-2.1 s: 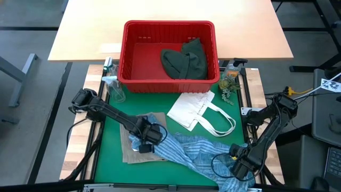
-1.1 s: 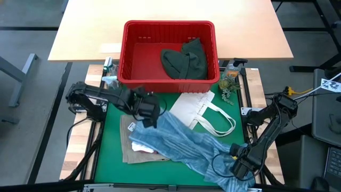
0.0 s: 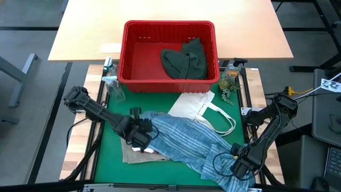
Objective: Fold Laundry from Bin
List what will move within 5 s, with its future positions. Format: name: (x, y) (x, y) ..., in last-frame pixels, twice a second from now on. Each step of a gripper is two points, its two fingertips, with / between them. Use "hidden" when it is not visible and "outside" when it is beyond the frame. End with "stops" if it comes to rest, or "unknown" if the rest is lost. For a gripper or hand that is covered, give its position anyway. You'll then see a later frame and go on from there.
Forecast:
robot's left gripper: (144, 125)/(144, 125) (141, 130)/(141, 130) (142, 131)/(142, 131) (143, 132)/(143, 132) (144, 132)/(144, 133) (144, 134)/(144, 134) (143, 136)/(143, 136) (143, 136)/(143, 136) (143, 135)/(143, 135) (142, 132)/(142, 132) (142, 132)/(142, 132)
robot's right gripper: (251, 157)/(251, 157) (253, 154)/(253, 154) (252, 158)/(253, 158) (254, 161)/(256, 156) (234, 190)/(233, 183) (227, 185)/(225, 178) (223, 184)/(221, 177) (221, 182)/(219, 175) (219, 181)/(218, 180) outside/(228, 191) (224, 190)/(223, 183)

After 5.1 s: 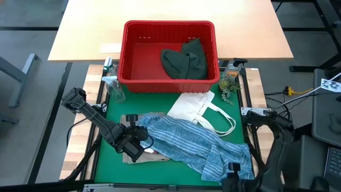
blue striped garment: (194, 149) (194, 149) (194, 150) (195, 151) (195, 152) (196, 155) stops
robot's left gripper: (142, 132)/(142, 132) (142, 132)/(142, 132) (142, 134)/(142, 134) (141, 135)/(141, 135) (137, 137)/(137, 137) (134, 143)/(134, 143) (130, 146)/(130, 146) (132, 147)/(132, 149) (136, 143)/(136, 146) (141, 129)/(142, 130) (153, 128)/(153, 128)
robot's right gripper: (223, 188)/(223, 181) (220, 181)/(219, 174) (218, 181)/(218, 180) (221, 185)/(221, 185) outside outside outside outside outside outside (230, 173)/(229, 169)

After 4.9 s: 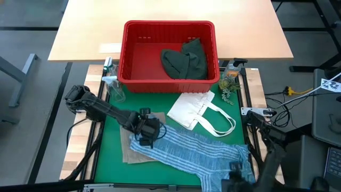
blue striped garment: (195, 156) (194, 155) (192, 150) (191, 149) stops
folded beige garment: (144, 138) (144, 138) (140, 135) (137, 134) stops
robot's left gripper: (152, 127)/(152, 127) (151, 121)/(151, 121) (139, 115)/(139, 115) (136, 116)/(136, 116) (144, 121)/(144, 121) (156, 126)/(156, 126) (169, 132)/(169, 132) (174, 141)/(174, 141) (173, 141)/(173, 141) (173, 141)/(173, 141) (169, 138)/(169, 138)
robot's right gripper: (230, 177)/(230, 173) (228, 162)/(227, 158) (224, 147)/(223, 144) (227, 145)/(227, 142) (222, 141)/(222, 137) (228, 138)/(229, 134) (227, 137)/(229, 134) (229, 136)/(231, 133) (229, 136)/(231, 134) (238, 134)/(238, 134) (248, 139)/(248, 139)

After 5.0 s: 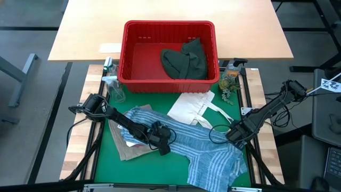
robot's left gripper: (169, 138)/(169, 138) (169, 138)/(169, 138) (169, 138)/(169, 138) (169, 138)/(169, 138) (171, 139)/(171, 139) (171, 139)/(171, 139) (171, 139)/(171, 139) (172, 139)/(172, 139) (177, 144)/(177, 144) (183, 160)/(183, 162) (194, 164)/(191, 170)
robot's right gripper: (248, 139)/(248, 139) (248, 141)/(250, 139) (255, 146)/(258, 141) (231, 152)/(233, 147) (227, 190)/(226, 184) outside/(226, 190) outside/(223, 188) (224, 191)/(223, 185) (223, 186)/(223, 186) stops

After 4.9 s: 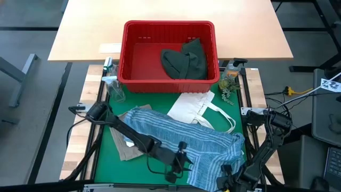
robot's left gripper: (193, 165)/(191, 170) (191, 168)/(189, 172) (192, 164)/(189, 167) (193, 163)/(190, 165) (194, 160)/(192, 162) stops
robot's right gripper: (223, 188)/(223, 187) (223, 188)/(223, 187) (222, 188)/(222, 187) (222, 189)/(222, 188) outside/(224, 191) outside outside outside/(223, 191) outside/(221, 183) (223, 189)/(219, 182) (220, 185)/(220, 184)

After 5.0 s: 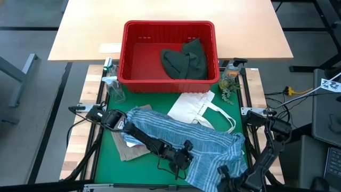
robot's left gripper: (193, 159)/(192, 159) (194, 162)/(194, 162) (197, 156)/(197, 156) (197, 146)/(197, 146) (197, 143)/(197, 148) (198, 141)/(197, 147) (196, 155)/(194, 162) (200, 158)/(197, 163) (201, 151)/(198, 156) (202, 148)/(200, 152) (199, 157)/(199, 157)
robot's right gripper: (220, 185)/(220, 184) (221, 187)/(221, 186) (224, 166)/(224, 166) (227, 152)/(228, 152) (227, 152)/(228, 152) (229, 152)/(229, 152) (229, 153)/(229, 153) (228, 153)/(229, 153) (228, 153)/(229, 153) (228, 153)/(229, 153) (229, 172)/(229, 171)

